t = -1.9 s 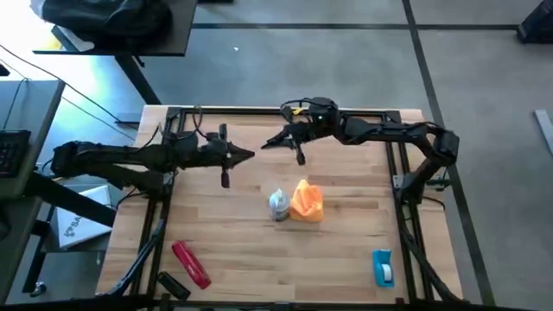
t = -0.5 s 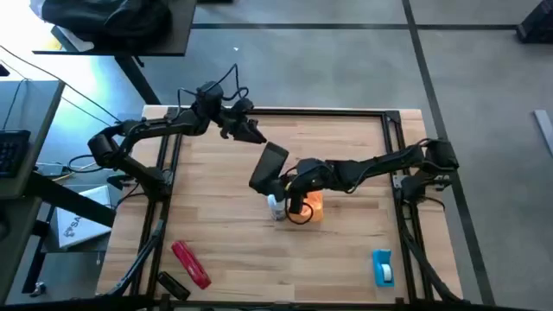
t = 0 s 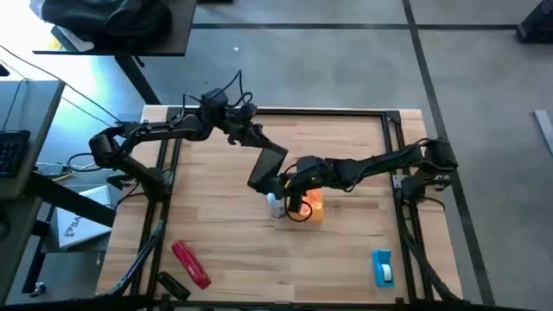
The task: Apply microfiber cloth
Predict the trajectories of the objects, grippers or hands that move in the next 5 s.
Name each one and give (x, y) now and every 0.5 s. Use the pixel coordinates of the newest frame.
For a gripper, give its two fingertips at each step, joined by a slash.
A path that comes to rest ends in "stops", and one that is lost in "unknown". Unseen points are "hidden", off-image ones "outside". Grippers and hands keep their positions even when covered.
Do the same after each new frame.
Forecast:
black smartphone: (268, 168) (268, 169) (267, 169) (266, 162) (262, 134) (258, 132) (254, 130) (251, 129) (252, 136) (253, 140) (253, 142)
left gripper: (270, 149)/(274, 146) (272, 149)/(276, 145) (273, 150)/(276, 147) (271, 143)/(274, 140) (262, 114)/(263, 111) (259, 114)/(259, 110) (256, 113)/(256, 110) (254, 116)/(253, 112) (252, 126)/(251, 123) (256, 130)/(255, 127) (257, 132)/(256, 129)
right gripper: (257, 187)/(259, 182) (257, 190)/(259, 186) (257, 189)/(259, 182) (258, 186)/(259, 178) (263, 181)/(260, 173) (266, 182)/(264, 176) (270, 183)/(267, 178) (273, 185)/(270, 182) stops

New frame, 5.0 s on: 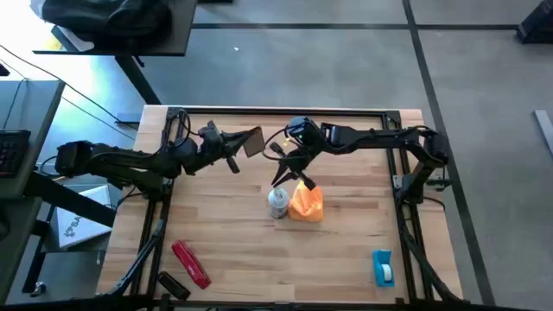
black smartphone: (253, 142) (253, 142) (257, 139) (262, 137) (261, 143) (261, 158) (257, 168) (257, 157) (248, 140) (244, 139) (247, 155)
left gripper: (257, 132)/(256, 129) (257, 132)/(256, 129) (257, 129)/(255, 126) (257, 126)/(255, 123) (261, 131)/(260, 128) (266, 145)/(265, 142) (265, 157)/(265, 153) (264, 145)/(263, 142) (248, 129)/(247, 125) (244, 128)/(243, 124) (248, 144)/(247, 141)
right gripper: (274, 187)/(271, 184) (274, 187)/(271, 183) (274, 187)/(271, 183) (274, 187)/(271, 183) (274, 187)/(271, 183) (274, 187)/(271, 183) (274, 186)/(271, 183) (274, 185)/(271, 182) (273, 175)/(271, 172) (280, 179)/(277, 176) (293, 217)/(288, 213)

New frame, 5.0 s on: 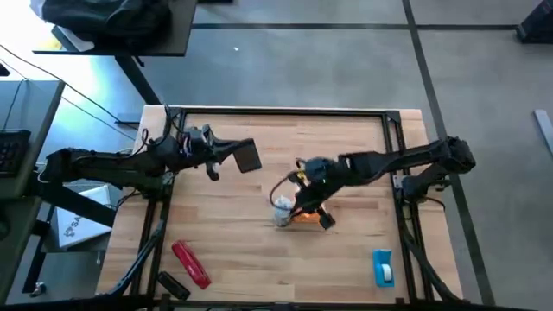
black smartphone: (247, 155) (245, 170) (243, 181) (236, 177) (230, 178) (236, 185) (244, 186) (246, 198) (253, 207) (261, 212) (262, 211)
spray can with straw: (282, 212) (282, 212) (282, 212) (280, 208) (275, 165) (276, 155) stops
orange microfiber cloth: (308, 203) (308, 203) (308, 203) (308, 203) (308, 203) (308, 203) (308, 205) (308, 206) (296, 204) (273, 204) (262, 202)
left gripper: (248, 144)/(247, 141) (247, 159)/(246, 156) (244, 172)/(243, 168) (239, 169)/(238, 166) (233, 170)/(232, 167) (239, 175)/(238, 171) (243, 173)/(243, 169) (245, 184)/(245, 181) (251, 193)/(251, 189) (259, 197)/(259, 194) (260, 196)/(260, 192)
right gripper: (293, 217)/(288, 213) (296, 232)/(295, 226) (295, 227)/(296, 220) (278, 225)/(283, 214) (272, 180)/(279, 169) (284, 198)/(287, 186) (299, 210)/(301, 198) (299, 210)/(300, 203) (290, 208)/(290, 204) (271, 211)/(271, 206) (263, 210)/(263, 206)

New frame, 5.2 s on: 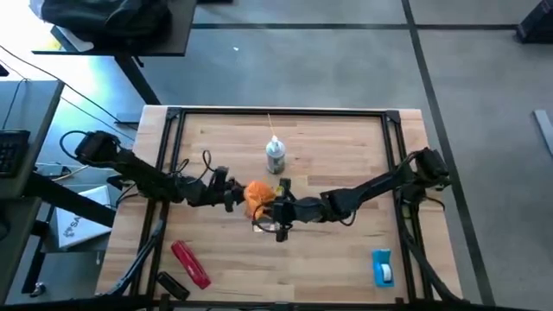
black smartphone: (262, 209) (257, 204) (255, 203) (253, 200) (253, 202) (253, 202) (252, 203) (253, 202) (254, 199) (255, 195) (255, 191)
orange microfiber cloth: (260, 200) (257, 201) (254, 194) (253, 202) (253, 194) (257, 181) (260, 169) (263, 163) (263, 166) (264, 170) (264, 173)
left gripper: (259, 194)/(259, 190) (258, 187)/(258, 183) (256, 186)/(256, 182) (255, 184)/(255, 181) (254, 188)/(254, 185) (254, 189)/(254, 185) (253, 189)/(253, 186) (253, 188)/(253, 184) (254, 184)/(254, 181) (253, 180)/(253, 177) (250, 176)/(250, 173)
right gripper: (262, 208)/(262, 204) (260, 208)/(261, 204) (258, 200)/(259, 197) (256, 205)/(257, 201) (256, 198)/(257, 194) (259, 189)/(261, 185) (262, 179)/(265, 176) (263, 175)/(267, 172) (263, 177)/(266, 174) (263, 182)/(267, 179) (263, 184)/(266, 182)

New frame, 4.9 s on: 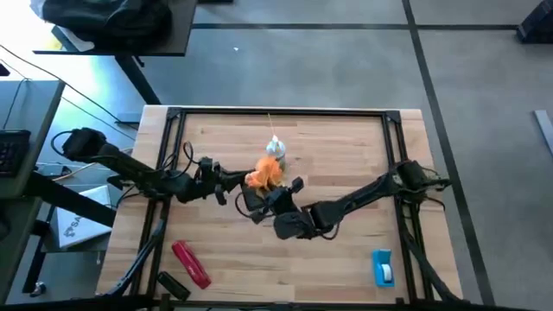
black smartphone: (255, 191) (253, 189) (253, 192) (253, 192) (253, 193) (251, 197) (251, 199) (249, 204) (243, 210) stops
orange microfiber cloth: (265, 175) (258, 163) (260, 170) (259, 166) (256, 170) (249, 199) (249, 198) (264, 198) (267, 192) (261, 202) (257, 188)
left gripper: (251, 176)/(251, 173) (250, 175)/(250, 172) (251, 178)/(251, 175) (251, 178)/(251, 175) (251, 180)/(251, 176) (252, 183)/(252, 180) (254, 184)/(254, 181) (253, 190)/(253, 187) (249, 196)/(250, 192) stops
right gripper: (264, 187)/(268, 184) (257, 175)/(261, 172) (258, 182)/(262, 180) (257, 178)/(261, 175) (256, 181)/(259, 178) (252, 206)/(254, 203) (251, 204)/(252, 199) (262, 203)/(264, 199) (265, 198)/(267, 194) (260, 207)/(261, 203) (257, 196)/(259, 192)

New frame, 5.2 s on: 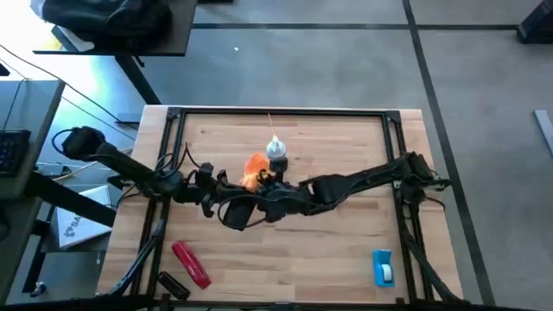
black smartphone: (240, 210) (242, 200) (243, 197) (242, 198) (242, 199) (241, 204) (244, 202) (245, 198) (240, 202) (233, 204) (232, 200)
orange microfiber cloth: (257, 173) (251, 197) (240, 213) (239, 216) (238, 220) (244, 183) (243, 198) (238, 208) (244, 184) (251, 173) (254, 180)
left gripper: (247, 196)/(248, 193) (247, 182)/(248, 179) (247, 180)/(248, 176) (247, 180)/(248, 177) (247, 181)/(248, 178) (245, 187)/(246, 183) (246, 186)/(247, 183) (247, 182)/(248, 178) (243, 185)/(244, 181) (238, 186)/(239, 182) (236, 181)/(237, 178)
right gripper: (258, 184)/(261, 181) (255, 204)/(257, 200) (245, 217)/(245, 213) (243, 220)/(244, 216) (242, 223)/(243, 219) (247, 194)/(250, 191) (247, 207)/(250, 203) (242, 215)/(244, 211) (247, 194)/(250, 191) (254, 185)/(257, 182) (257, 190)/(260, 187)

